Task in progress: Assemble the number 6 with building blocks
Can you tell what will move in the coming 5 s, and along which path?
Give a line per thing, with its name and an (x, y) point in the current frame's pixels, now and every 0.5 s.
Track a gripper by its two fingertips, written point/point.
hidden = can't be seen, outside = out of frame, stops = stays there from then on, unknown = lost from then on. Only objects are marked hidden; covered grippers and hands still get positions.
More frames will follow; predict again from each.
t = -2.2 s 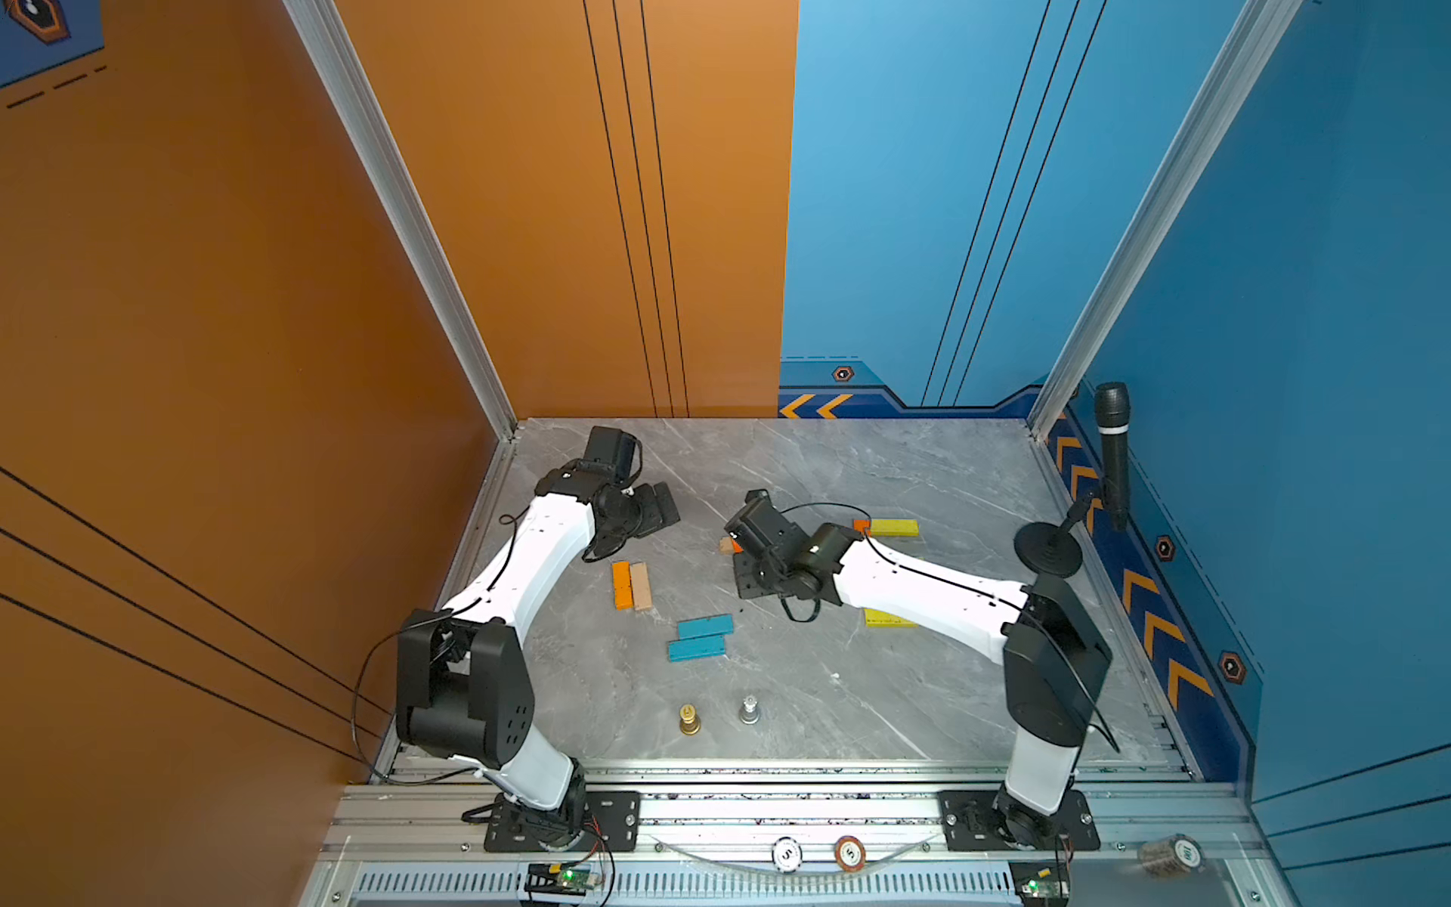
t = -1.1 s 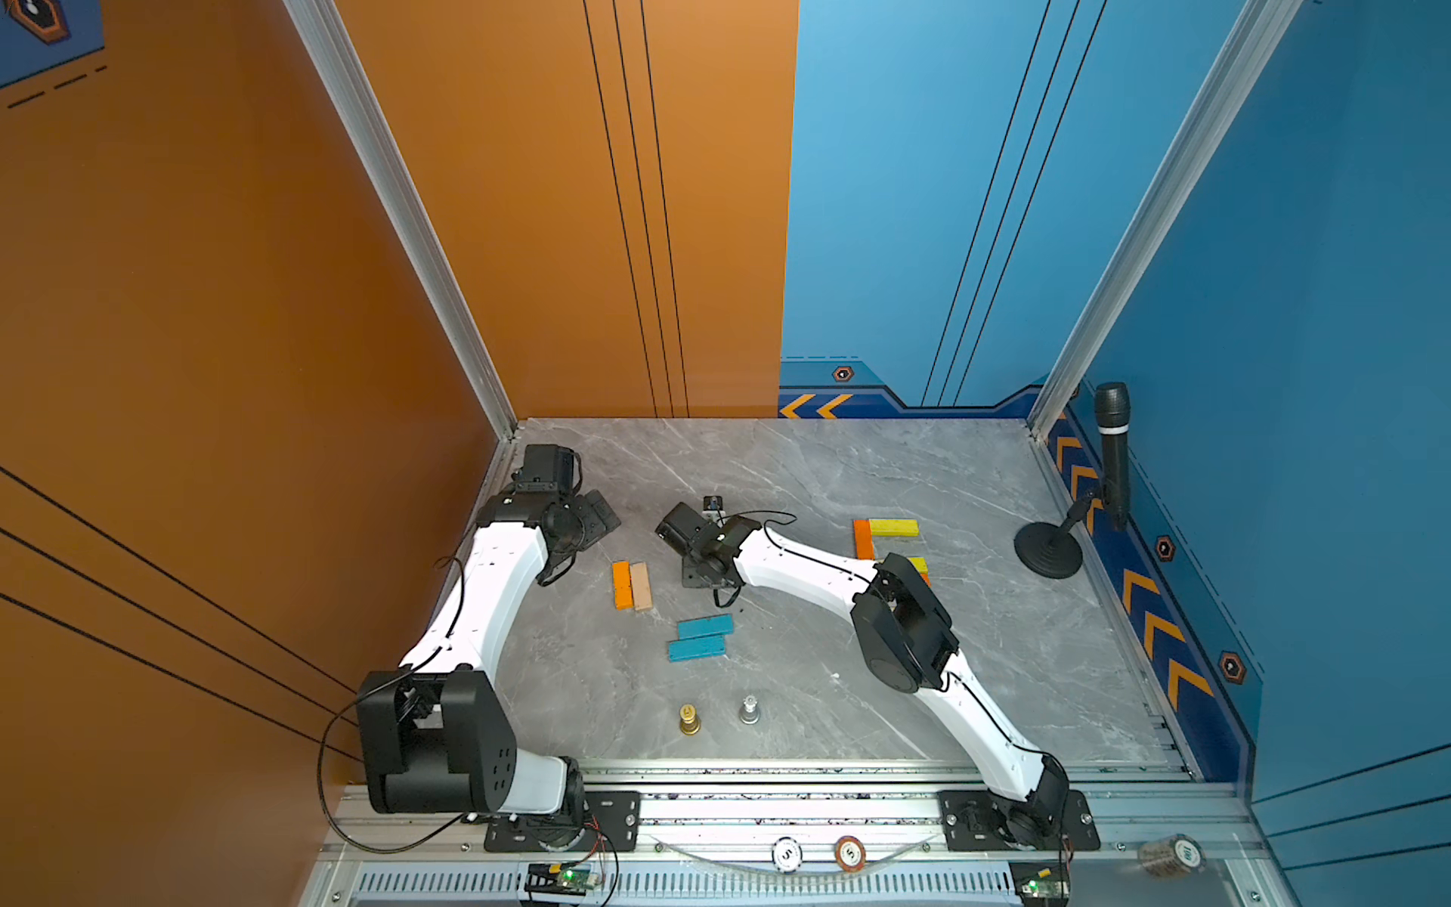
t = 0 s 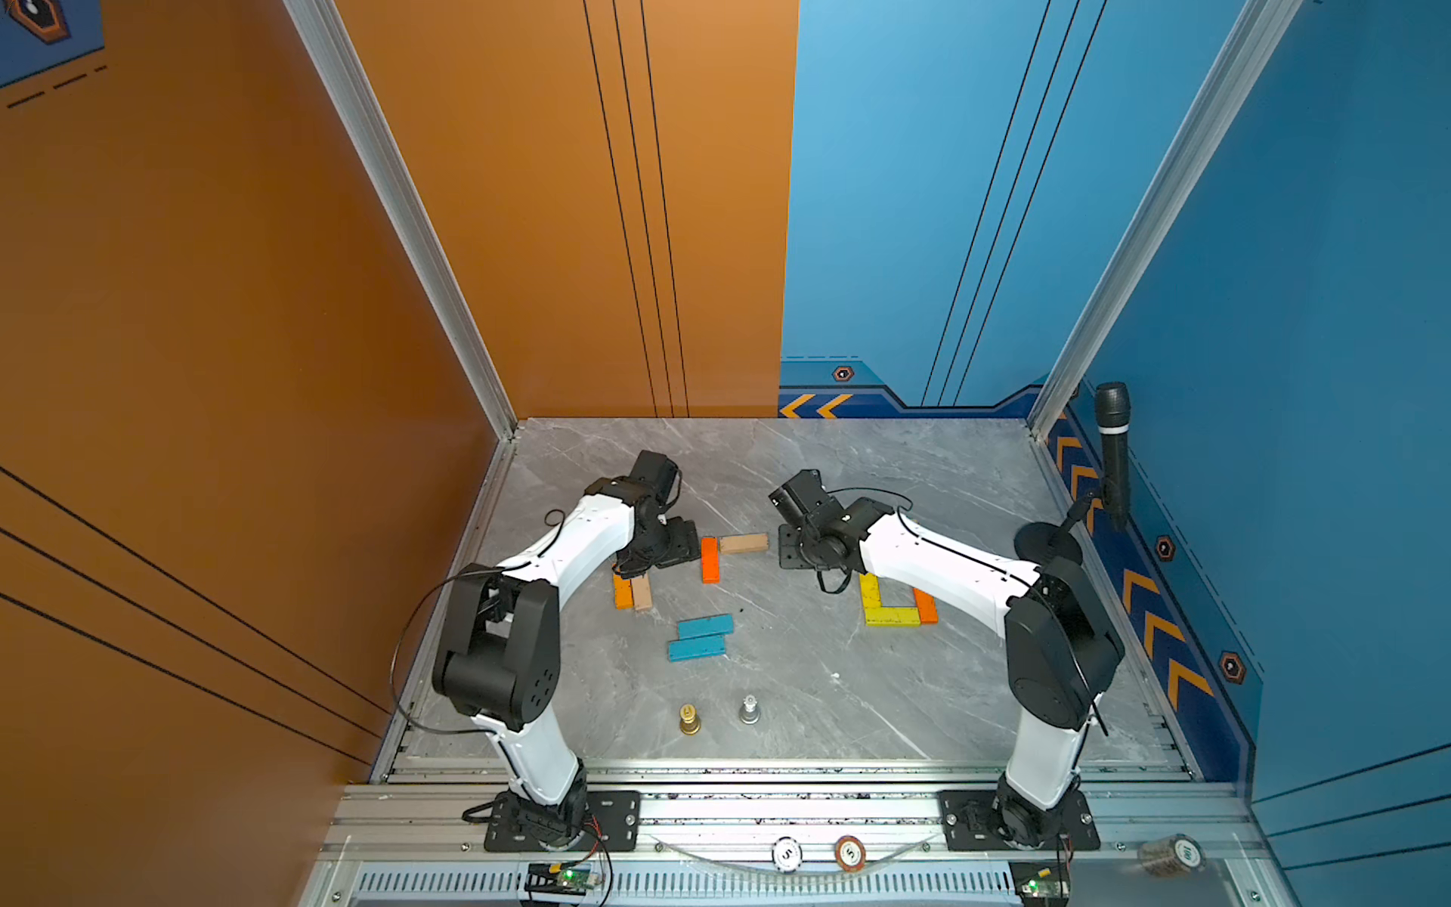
robot's left gripper: (649, 569)/(695, 556) (650, 559)/(689, 552) (648, 561)/(687, 556) (655, 560)/(694, 557) (664, 561)/(703, 558) (669, 554)/(707, 551) (679, 540)/(716, 538) (677, 526)/(717, 520) (639, 551)/(684, 539) (640, 573)/(686, 562) (647, 570)/(692, 561)
robot's right gripper: (787, 548)/(812, 548) (783, 530)/(804, 529) (774, 540)/(796, 537) (773, 539)/(799, 534) (773, 542)/(802, 536) (776, 539)/(804, 534) (781, 529)/(810, 525) (790, 507)/(820, 505) (779, 541)/(811, 538) (770, 559)/(801, 555) (764, 558)/(794, 554)

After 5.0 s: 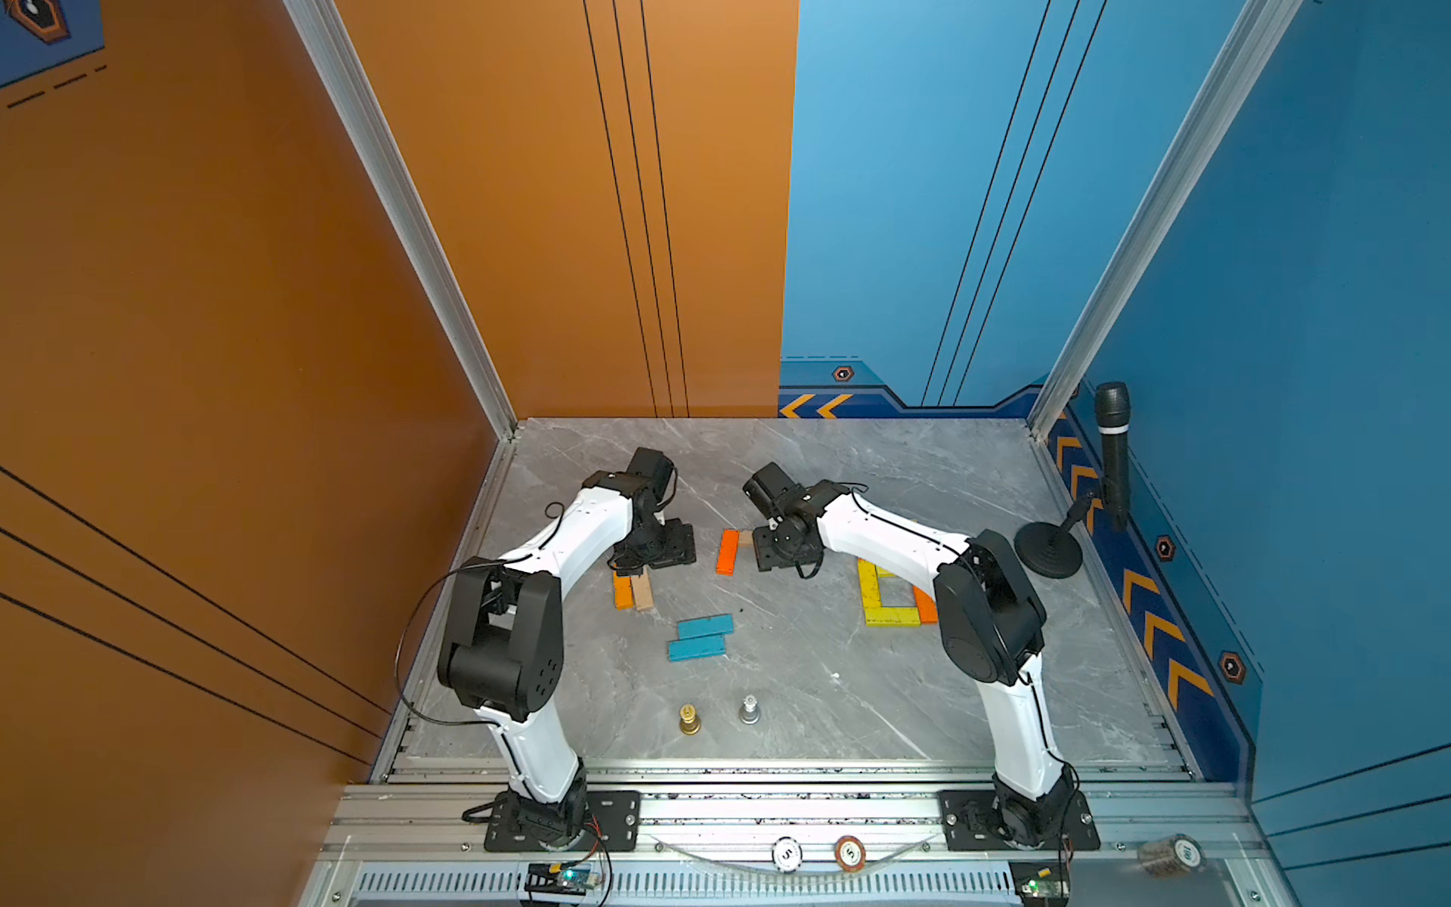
teal block: (705, 626) (705, 626) (705, 626) (705, 626) (706, 627) (706, 629) (707, 630) hidden (769, 610) hidden hidden
robot's left gripper: (646, 570)/(691, 561) (651, 575)/(693, 567) (627, 603)/(669, 588) (666, 630)/(709, 621) (691, 619)/(733, 612) (686, 599)/(728, 587) (664, 642)/(707, 628) (742, 624)/(783, 612) (694, 579)/(739, 558) (606, 594)/(662, 571) (591, 626)/(648, 607)
robot's right gripper: (763, 559)/(793, 554) (774, 560)/(802, 556) (728, 613)/(758, 603) (755, 611)/(786, 603) (780, 604)/(812, 600) (781, 606)/(813, 602) (770, 613)/(802, 607) (784, 602)/(816, 600) (799, 588)/(832, 593) (752, 613)/(785, 619) (741, 620)/(776, 633)

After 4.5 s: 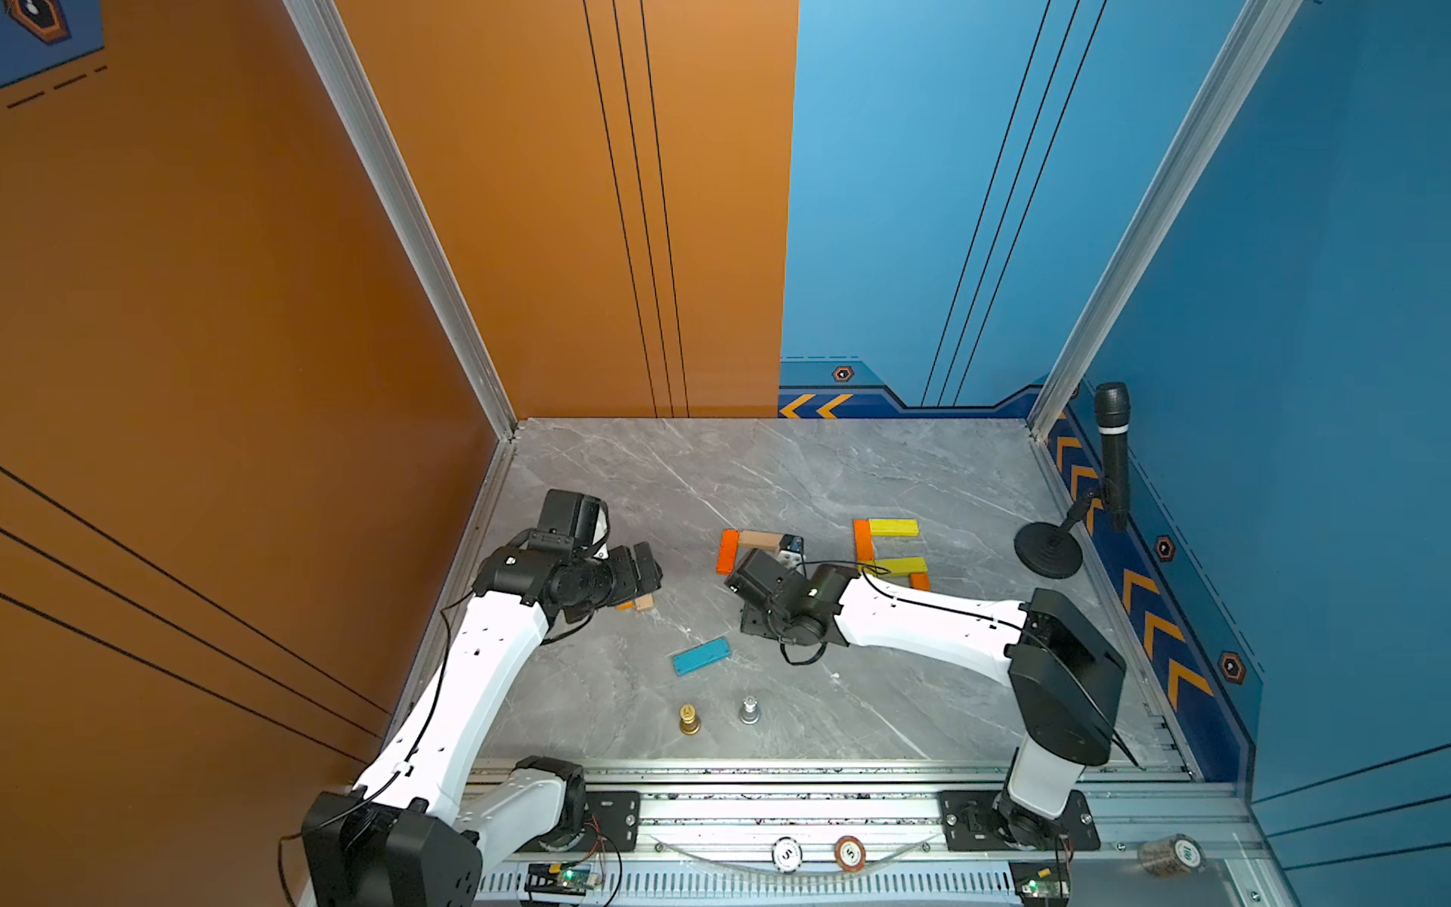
teal block: hidden hidden hidden hidden hidden (782, 608) hidden hidden hidden (712, 608) (712, 608)
robot's left gripper: (604, 597)/(660, 575) (591, 626)/(648, 607) (593, 621)/(650, 602) (594, 622)/(650, 602) (595, 623)/(652, 604) (597, 625)/(653, 605) (600, 624)/(655, 605) (597, 623)/(653, 603) (595, 622)/(650, 601) (595, 622)/(650, 601) (617, 632)/(664, 620)
robot's right gripper: (750, 613)/(782, 620) (741, 620)/(777, 634) (743, 609)/(775, 628) (750, 616)/(774, 626) (761, 616)/(780, 619) (772, 623)/(791, 622) (732, 632)/(751, 632) (712, 628)/(731, 630) (707, 623)/(726, 627) (698, 611)/(727, 618) (719, 561)/(757, 570)

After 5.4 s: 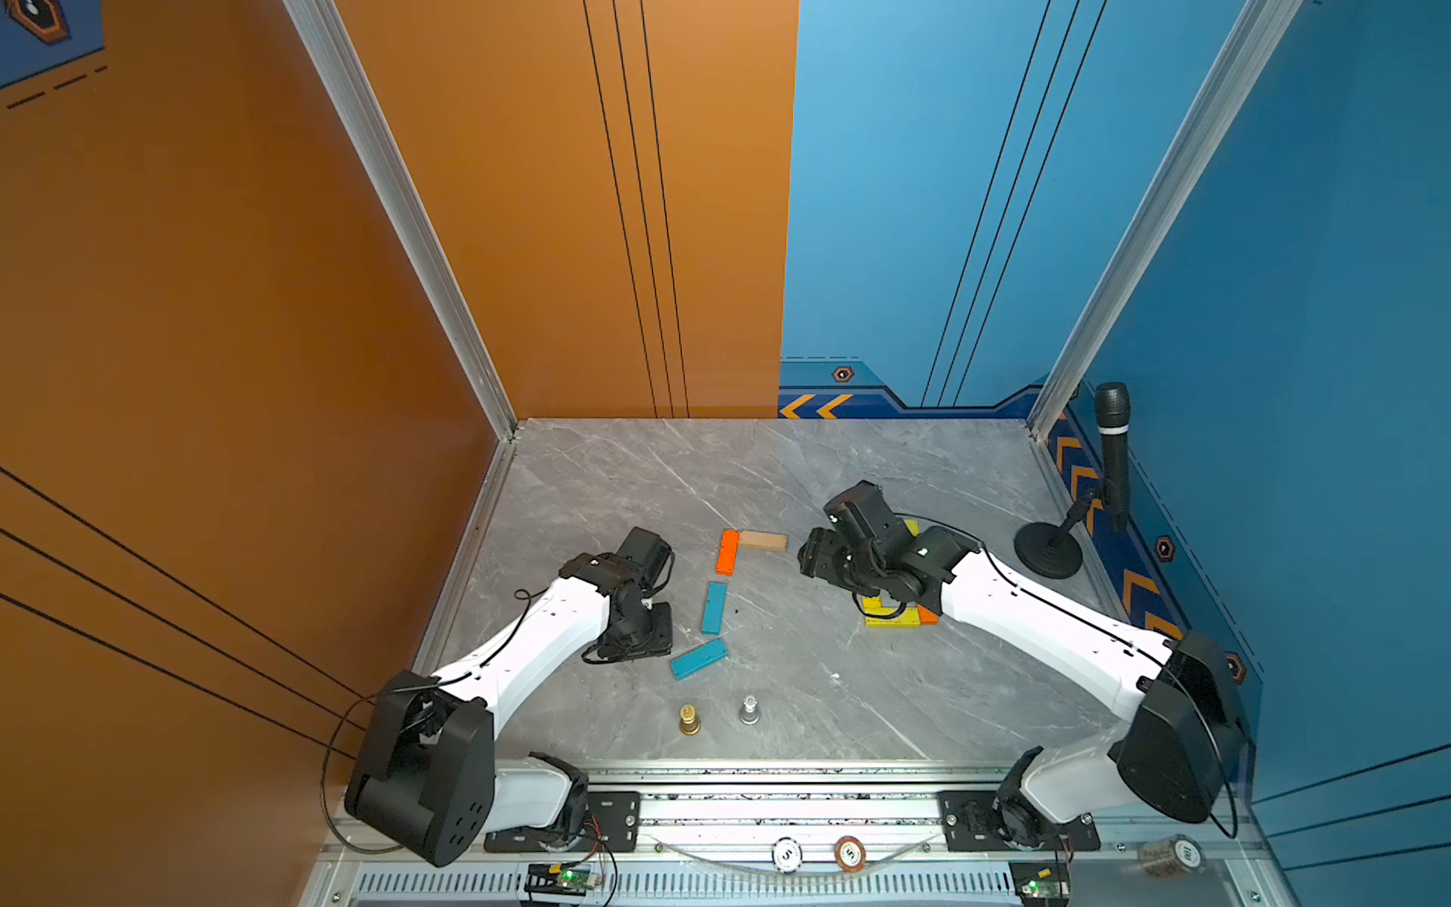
teal block: (698, 658) (698, 658) (732, 650) (739, 649) (739, 649) (739, 649) (739, 649) (744, 642) (757, 626) (767, 608) (772, 600)
robot's left gripper: (638, 653)/(665, 649) (646, 672)/(668, 671) (701, 634)/(722, 633) (656, 623)/(687, 611) (646, 621)/(685, 603) (646, 624)/(686, 605) (642, 622)/(682, 603) (642, 622)/(682, 603) (646, 629)/(684, 613) (667, 644)/(693, 638) (683, 651)/(703, 648)
robot's right gripper: (801, 555)/(836, 568) (837, 550)/(872, 565) (847, 551)/(881, 566) (768, 602)/(807, 591) (759, 633)/(773, 597) (743, 649)/(745, 613) (741, 666)/(739, 632) (741, 659)/(740, 643) (757, 637)/(757, 622) (771, 622)/(773, 607) (772, 607)/(775, 593)

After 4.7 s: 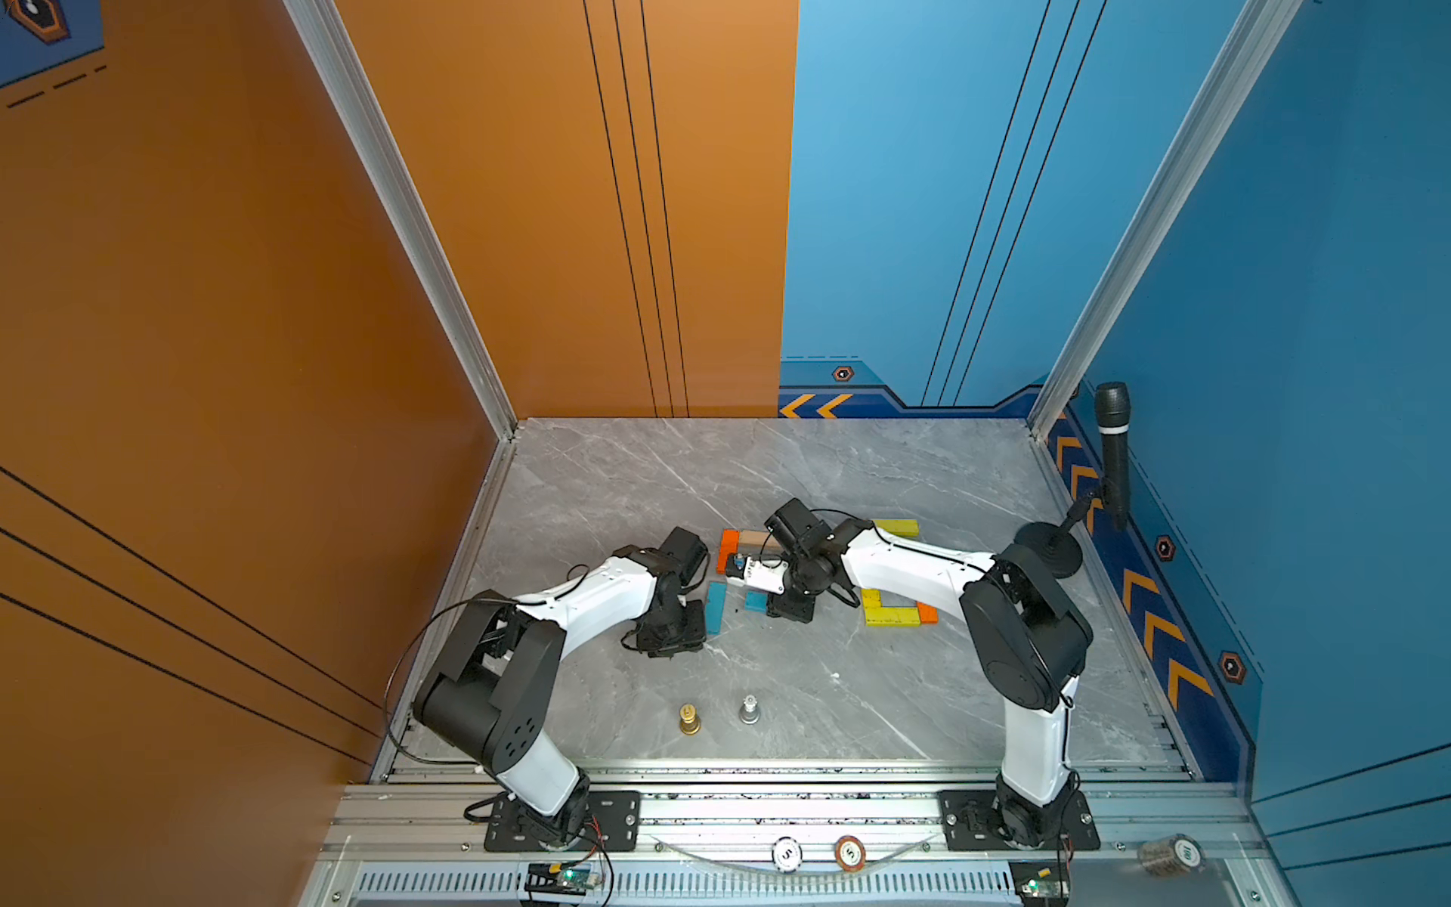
robot's left gripper: (675, 654)/(697, 650) (686, 646)/(705, 644) (692, 636)/(711, 633) (690, 632)/(708, 628) (671, 615)/(688, 609) (675, 610)/(694, 605) (682, 609)/(701, 604) (686, 605)/(705, 599) (691, 603)/(710, 597) stops

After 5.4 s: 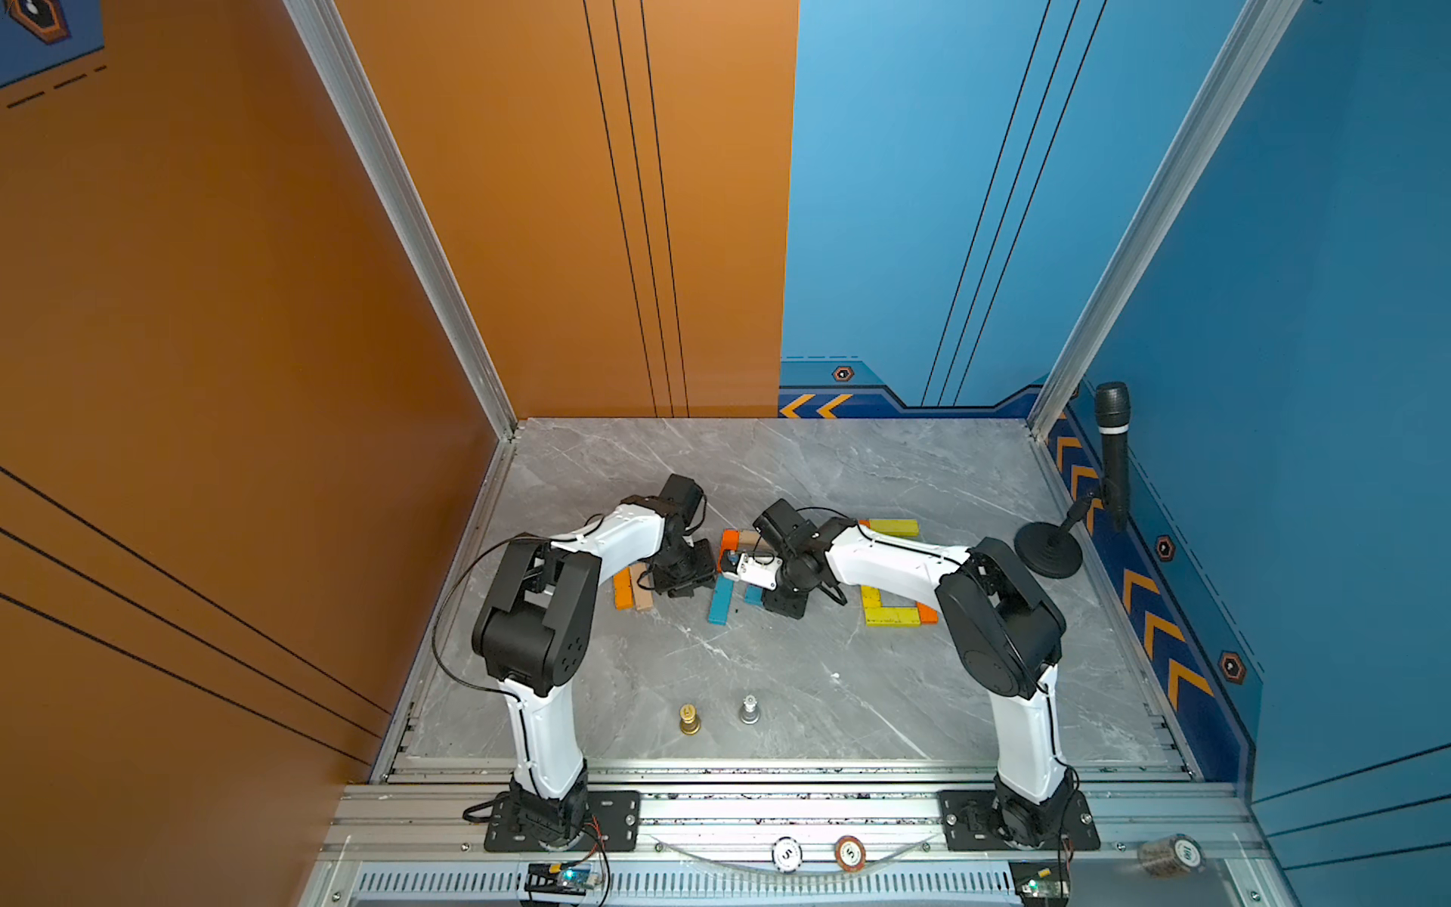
robot's left gripper: (693, 593)/(712, 586) (681, 598)/(699, 590) (680, 598)/(698, 590) (681, 598)/(699, 590) (682, 599)/(700, 591) (675, 599)/(696, 590) (645, 585)/(685, 574) stops
robot's right gripper: (769, 606)/(773, 593) (757, 603)/(761, 590) (756, 601)/(760, 587) (760, 601)/(762, 586) (761, 601)/(764, 582) (755, 598)/(760, 573) (794, 558)/(817, 542) (796, 585)/(822, 579) (797, 594)/(823, 592) stops

